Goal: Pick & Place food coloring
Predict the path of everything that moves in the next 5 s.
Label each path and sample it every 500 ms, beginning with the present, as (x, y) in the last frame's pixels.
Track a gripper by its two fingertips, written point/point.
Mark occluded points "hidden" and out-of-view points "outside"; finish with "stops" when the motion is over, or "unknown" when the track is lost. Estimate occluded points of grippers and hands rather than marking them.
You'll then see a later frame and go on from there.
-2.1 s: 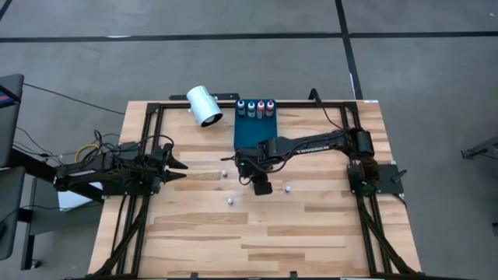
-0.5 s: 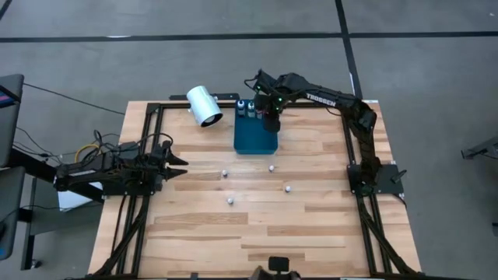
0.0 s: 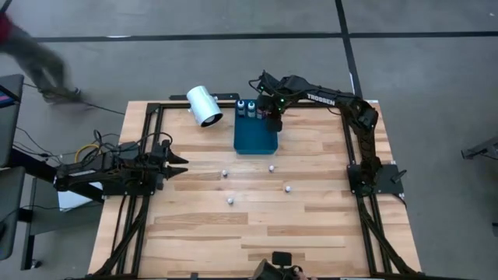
robot's right gripper: (269, 120)/(269, 115) (269, 119)/(270, 114) (270, 119)/(271, 112) (271, 121)/(272, 113) (275, 120)/(276, 112) (284, 126)/(285, 118) (292, 133)/(292, 125) (292, 159)/(293, 153) (290, 181)/(291, 175) (291, 191)/(292, 185) (291, 190)/(293, 182)

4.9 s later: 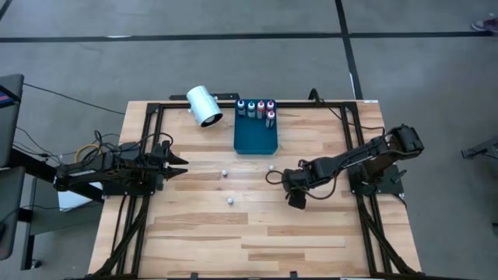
robot's right gripper: (292, 191)/(293, 183) (288, 192)/(289, 183) (283, 192)/(285, 183) (283, 191)/(285, 183) (283, 190)/(284, 183) (283, 186)/(284, 183) (283, 185)/(284, 183) (280, 180)/(281, 178) (274, 168)/(274, 167) (275, 137)/(276, 136) (272, 129)/(273, 128)

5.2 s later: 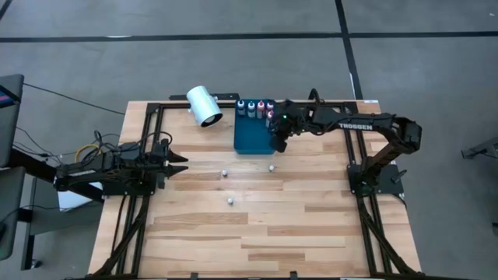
robot's left gripper: (189, 161)/(188, 167) (189, 160)/(188, 167) (189, 161)/(188, 167) (189, 160)/(188, 167) (189, 160)/(188, 167) (189, 160)/(188, 167) (189, 160)/(189, 166) (188, 157)/(189, 163) (188, 155)/(189, 160) (193, 156)/(193, 162) (204, 164)/(205, 169)
robot's right gripper: (272, 131)/(273, 129) (270, 139)/(271, 138) (270, 137)/(270, 135) (270, 138)/(271, 135) (269, 137)/(270, 133) (265, 135)/(265, 132) (269, 140)/(269, 137) (283, 142)/(284, 139) (294, 145)/(295, 142) (305, 143)/(306, 140) (312, 145)/(314, 142)

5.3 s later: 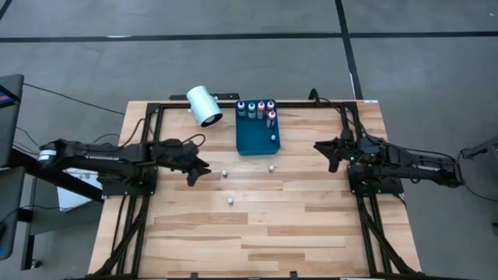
robot's left gripper: (211, 166)/(212, 171) (221, 172)/(223, 177) (225, 169)/(228, 174) (221, 166)/(225, 170) (221, 165)/(225, 169) (222, 167)/(226, 171) stops

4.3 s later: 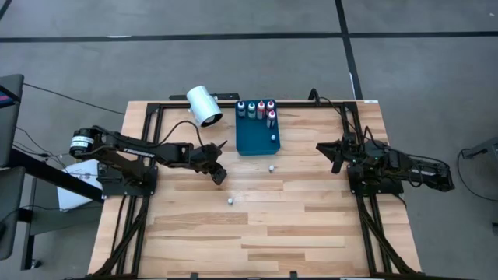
robot's left gripper: (223, 167)/(227, 171) (224, 170)/(228, 174) (225, 172)/(229, 176) (229, 172)/(232, 174) (238, 163)/(240, 166) (244, 128)/(246, 131) (254, 129)/(256, 132) (251, 133)/(252, 136) (247, 134)/(249, 137) (248, 139)/(250, 142) (247, 138)/(250, 144)

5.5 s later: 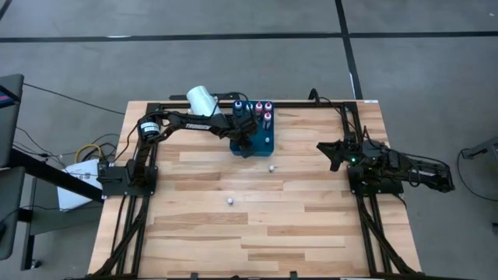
robot's left gripper: (247, 137)/(250, 144) (249, 131)/(253, 139) (246, 129)/(250, 137) (244, 145)/(247, 154) (237, 162)/(243, 172) (226, 185)/(236, 192) (221, 191)/(232, 194) (225, 197)/(235, 200) stops

